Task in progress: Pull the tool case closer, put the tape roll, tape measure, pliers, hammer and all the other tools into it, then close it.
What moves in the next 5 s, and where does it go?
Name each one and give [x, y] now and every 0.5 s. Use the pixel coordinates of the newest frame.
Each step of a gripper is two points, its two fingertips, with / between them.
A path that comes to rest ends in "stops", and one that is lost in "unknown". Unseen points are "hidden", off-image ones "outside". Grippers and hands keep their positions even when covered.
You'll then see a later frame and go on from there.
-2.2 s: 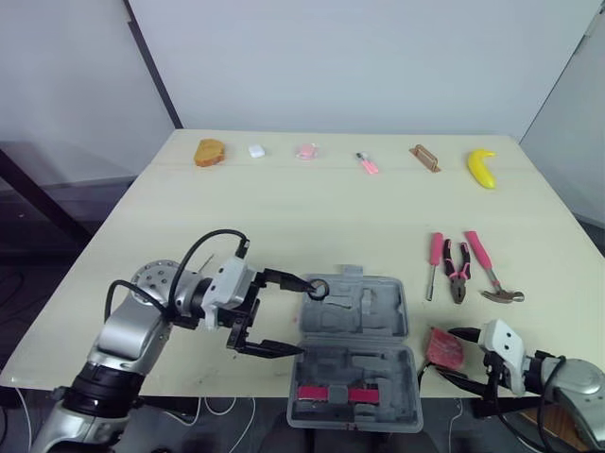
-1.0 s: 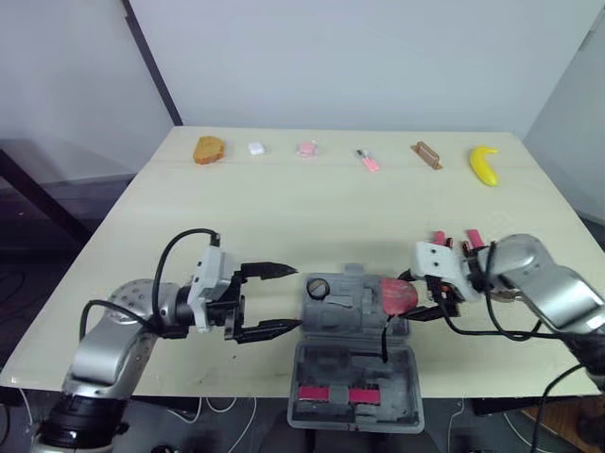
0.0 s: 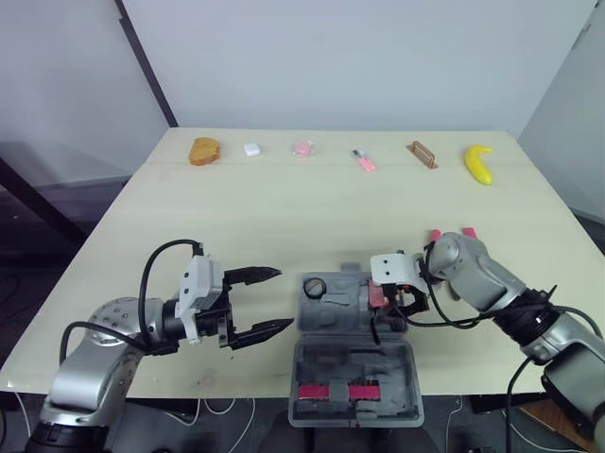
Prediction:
left gripper: [283, 273]/[294, 320] [284, 272]/[295, 320] [286, 271]/[296, 321] [285, 270]/[295, 319] [283, 269]/[294, 318] [274, 270]/[287, 315] [261, 272]/[278, 311] [227, 284]/[252, 312] [159, 327]/[193, 342] [136, 327]/[175, 336] [185, 303]/[216, 324]
right gripper: [384, 283]/[385, 310] [382, 275]/[379, 299] [380, 267]/[374, 289] [379, 271]/[372, 291] [378, 279]/[372, 297] [389, 277]/[381, 292] [408, 267]/[396, 280] [477, 292]/[461, 301] [568, 342]/[529, 351] [579, 343]/[540, 351] [538, 321]/[503, 328]

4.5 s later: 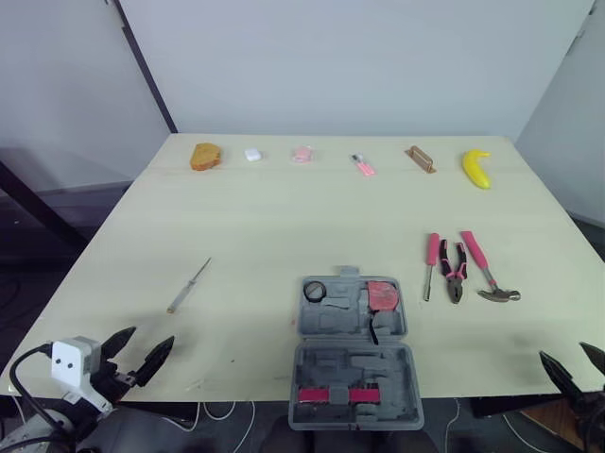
pink and black pliers: [455, 271] [454, 271] [454, 271] [454, 272] [435, 273] [416, 274] [397, 275] [362, 306] [347, 317] [341, 318] [341, 318]
pink-handled screwdriver: [431, 265] [431, 265] [430, 265] [430, 264] [419, 264] [409, 264] [398, 263] stops
left gripper: [136, 327]/[175, 336] [185, 303]/[216, 324] [234, 280]/[257, 311] [284, 257]/[298, 299] [287, 259]/[298, 304] [291, 262]/[298, 309] [294, 264]/[298, 314] [264, 281]/[262, 332] [248, 286]/[245, 336] [251, 281]/[248, 331] [255, 283]/[252, 332]
right gripper: [579, 343]/[540, 351] [538, 321]/[503, 328] [496, 300]/[466, 305] [454, 279]/[429, 281] [441, 280]/[423, 285] [429, 280]/[417, 288] [416, 280]/[411, 292] [384, 305]/[381, 315] [367, 314]/[366, 325] [359, 314]/[358, 325] [336, 293]/[337, 318]

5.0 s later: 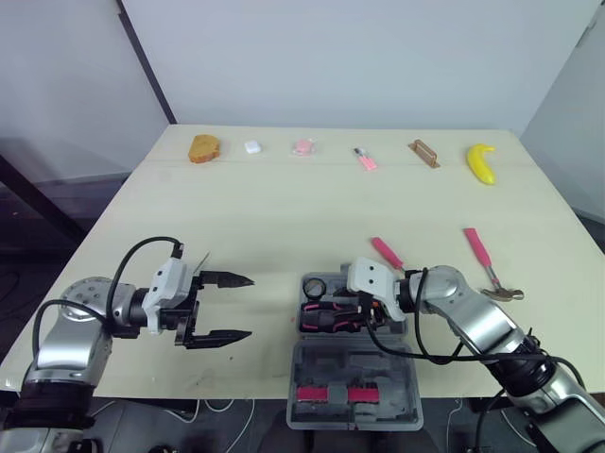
pink-handled screwdriver: [397, 264] [397, 264] [393, 272] [389, 276] [396, 272] stops
clear tester screwdriver: [186, 282] [186, 282] [186, 289] [186, 294] [189, 290] [188, 288] stops
left gripper: [255, 283]/[252, 332] [255, 284]/[252, 333] [255, 284]/[252, 333] [256, 285]/[254, 334] [261, 286]/[263, 332] [217, 290]/[234, 321] [175, 297]/[206, 316] [143, 317]/[178, 333] [166, 317]/[195, 340] [246, 307]/[259, 347] [266, 343]/[268, 354]
right gripper: [336, 293]/[337, 318] [340, 300]/[342, 313] [338, 307]/[340, 313] [336, 309]/[337, 314] [341, 308]/[343, 314] [429, 304]/[420, 312] [507, 307]/[487, 316] [544, 336]/[513, 347] [532, 337]/[501, 358] [458, 314]/[444, 350] [420, 335]/[418, 345]

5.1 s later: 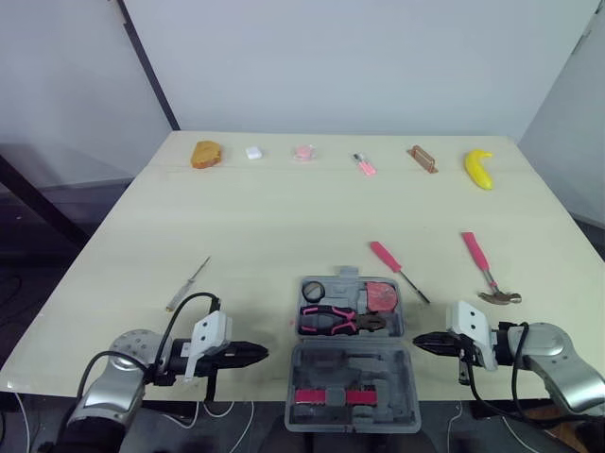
pink tape measure: [382, 296] [382, 296] [380, 296] [378, 296] [376, 292] [373, 283] [372, 275] [372, 267] [372, 262] [376, 262] [377, 263]
pink and black pliers: [340, 322] [340, 322] [340, 320] [338, 319] [337, 315] [336, 306] [336, 297] [336, 289] [337, 284] stops
grey tool case: [352, 356] [352, 356] [350, 355] [347, 354] [346, 349] [347, 338] [345, 326] [345, 315] [347, 309] stops
black tape roll: [312, 293] [312, 293] [312, 293] [310, 291] [309, 287] [308, 280] [308, 271] [309, 264] [310, 260] [314, 259] [315, 259]
left gripper: [268, 351]/[268, 354] [281, 344]/[281, 346] [282, 343]/[282, 346] [293, 339]/[293, 342] [299, 333]/[299, 336] [300, 324]/[300, 327] [300, 313]/[300, 316] [301, 304]/[301, 307] [303, 299]/[303, 302] stops
right gripper: [413, 340]/[413, 343] [397, 339]/[397, 342] [395, 340]/[395, 342] [392, 340]/[392, 343] [391, 335]/[391, 338] [389, 324]/[389, 326] [387, 313]/[387, 316] [386, 304]/[386, 307] [386, 298]/[386, 301] stops

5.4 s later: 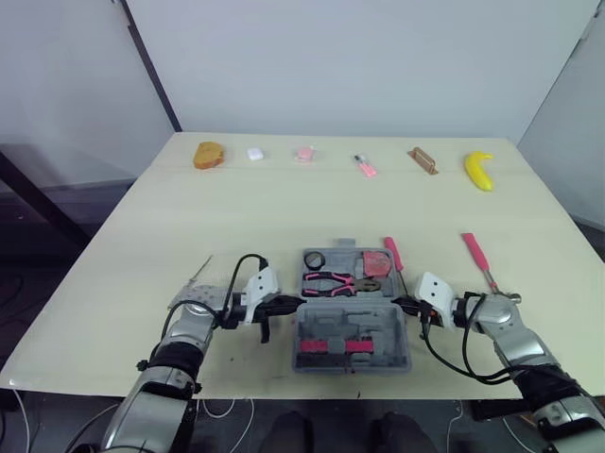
left gripper: [307, 300]/[307, 303] [307, 300]/[307, 303] [306, 300]/[306, 303] [305, 301]/[305, 304] [288, 305]/[288, 307] [227, 310]/[236, 315] [147, 331]/[185, 342] [154, 311]/[190, 321] [160, 292]/[196, 300] [172, 283]/[207, 290] [184, 278]/[215, 284]
right gripper: [390, 300]/[390, 303] [390, 300]/[390, 303] [390, 301]/[390, 304] [395, 300]/[395, 303] [417, 299]/[417, 302] [489, 307]/[479, 312] [569, 340]/[530, 354] [522, 317]/[494, 344] [475, 293]/[458, 334] [445, 281]/[435, 329] [424, 274]/[419, 326]

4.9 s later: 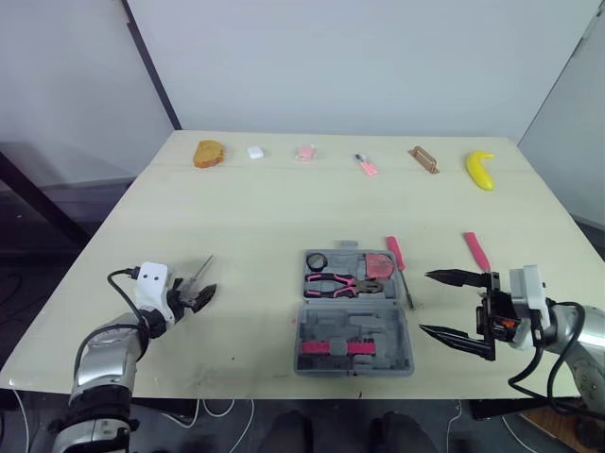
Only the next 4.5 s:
clear tester screwdriver: [191, 283] [191, 283] [194, 280] [241, 274] [302, 278] [326, 293] [342, 304] [345, 308] stops
left gripper: [182, 278]/[216, 284] [189, 278]/[207, 282] [197, 276]/[202, 278] [243, 269]/[247, 274] [303, 271]/[306, 278] [328, 289]/[330, 297] [344, 301]/[346, 310] [347, 305]/[349, 313] [349, 307]/[351, 315] [355, 299]/[350, 317]
right gripper: [424, 274]/[419, 326] [424, 274]/[419, 327] [424, 275]/[418, 328] [428, 276]/[423, 328] [437, 279]/[430, 327] [445, 279]/[434, 326] [449, 280]/[437, 325] [448, 281]/[436, 326] [447, 282]/[435, 327] [444, 283]/[432, 329]

